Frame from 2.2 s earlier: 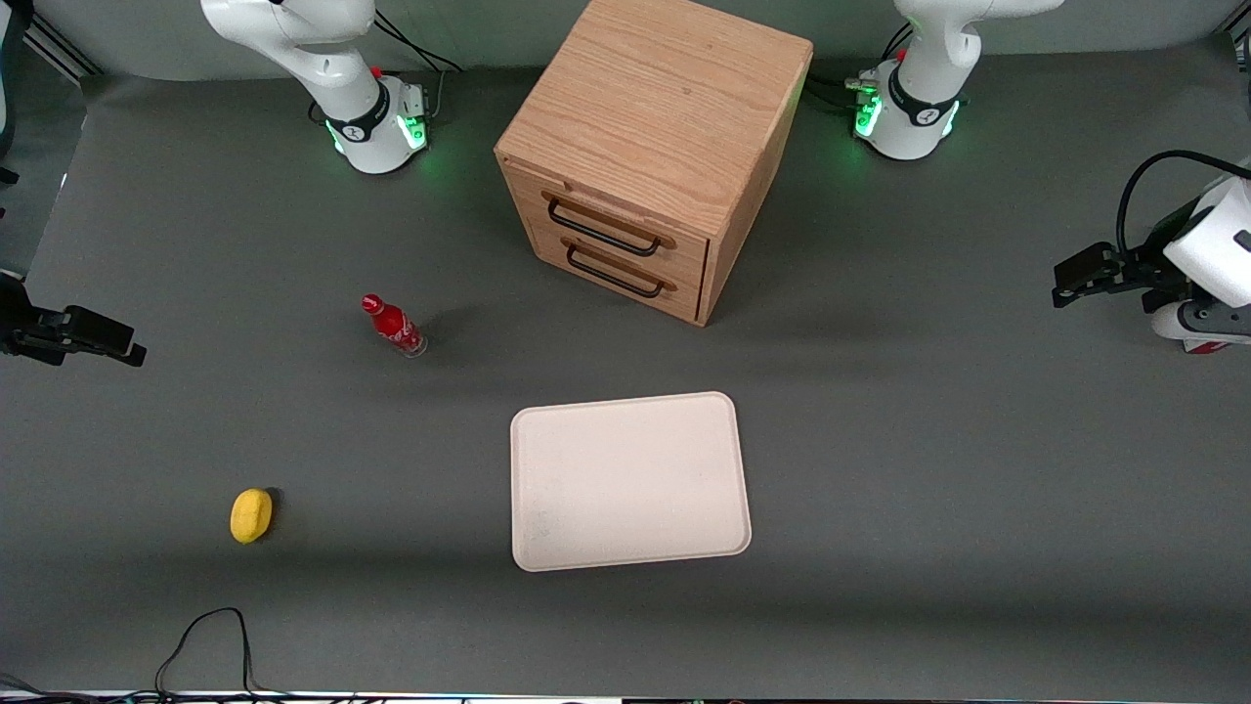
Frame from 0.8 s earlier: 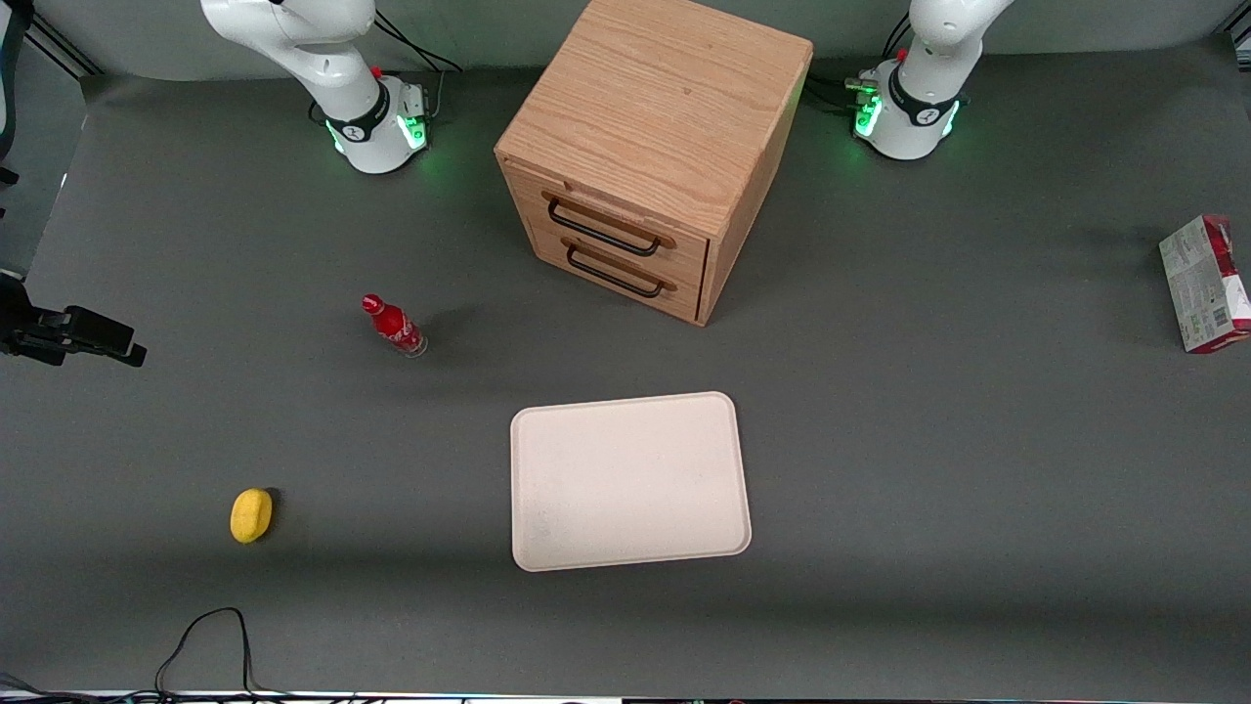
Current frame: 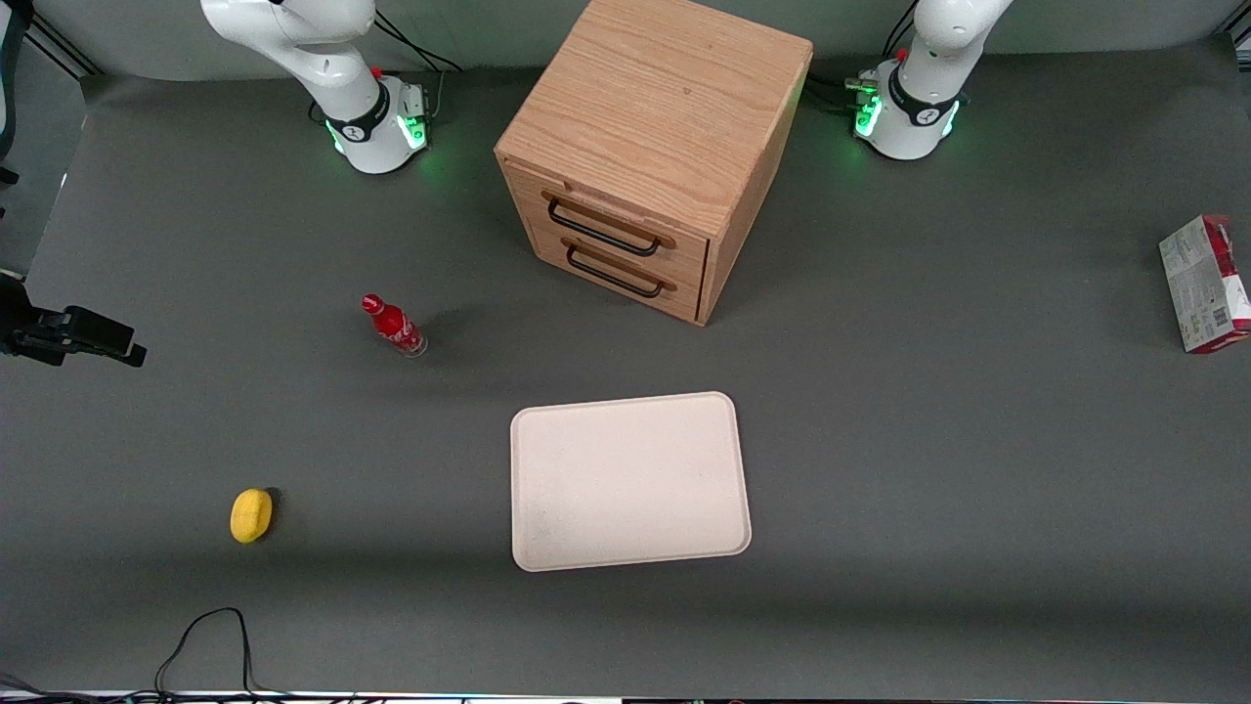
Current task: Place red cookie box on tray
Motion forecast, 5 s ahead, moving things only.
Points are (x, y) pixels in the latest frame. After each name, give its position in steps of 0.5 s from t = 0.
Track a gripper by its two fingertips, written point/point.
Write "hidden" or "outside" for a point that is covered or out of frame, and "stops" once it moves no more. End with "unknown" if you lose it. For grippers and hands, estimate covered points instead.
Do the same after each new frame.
red cookie box: (1206, 286) (1206, 286) (1206, 286) (1206, 286) (1204, 286) (1202, 287) (1215, 284) hidden hidden hidden (926, 370)
gripper: outside outside (1225, 277)/outside (1209, 292)/outside (1208, 299)/(1239, 293) (1219, 298)/(1223, 297) (1228, 298)/(1231, 298) outside outside outside (980, 389)/(984, 388)

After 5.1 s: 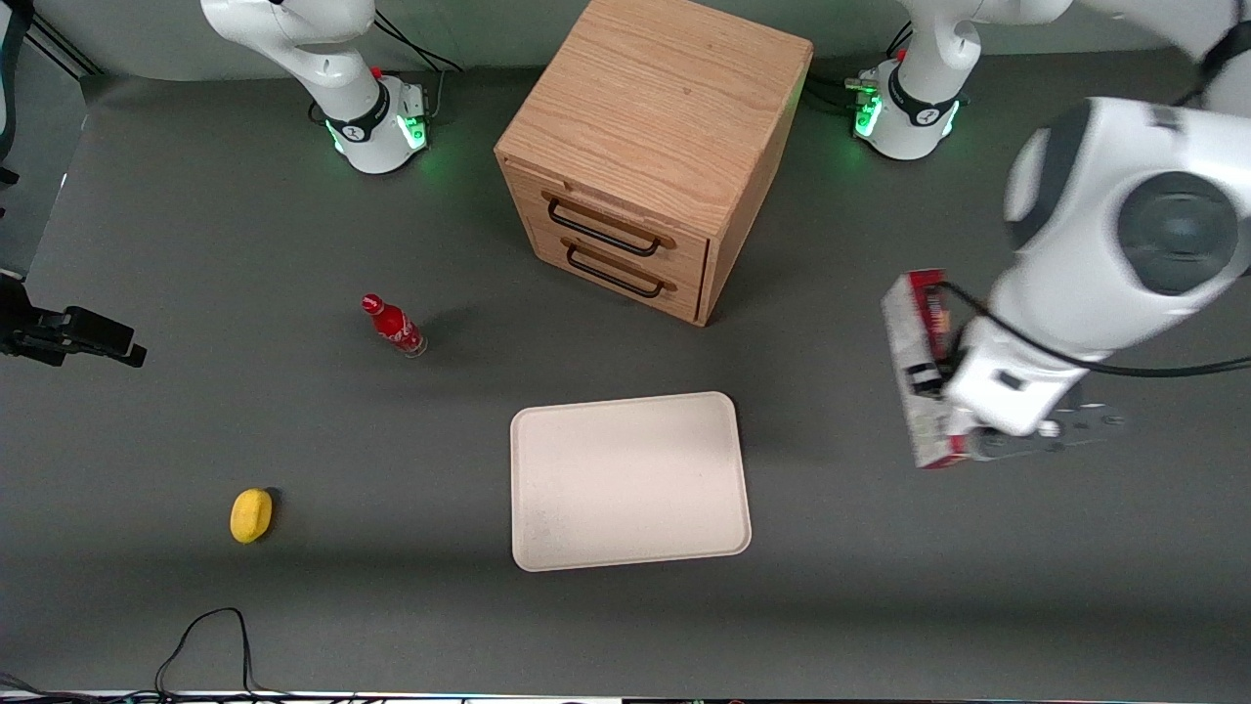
red cookie box: (926, 370) (754, 368) (727, 399) (726, 419) (724, 438) (723, 450) stops
gripper: (936, 391)/(940, 390) (754, 381)/(758, 381) (727, 413)/(731, 412) (713, 441)/(716, 441) (718, 456)/(721, 455) (716, 466)/(719, 465) (720, 473)/(723, 472) (702, 475)/(745, 468) (719, 423)/(783, 412) (787, 320)/(864, 310) (985, 317)/(1068, 310)

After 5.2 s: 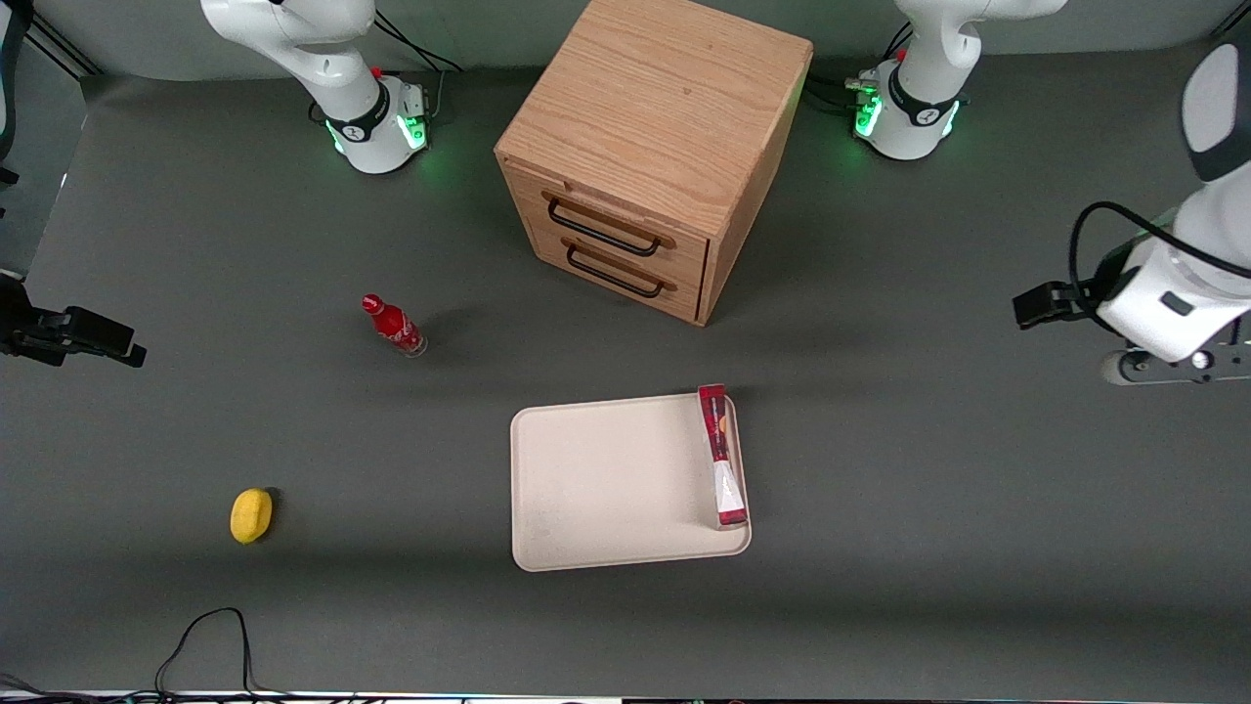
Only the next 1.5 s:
gripper: (1022, 321)/(1105, 314) (1059, 328)/(1142, 322) (1065, 314)/(1146, 310) (1057, 307)/(1138, 304)

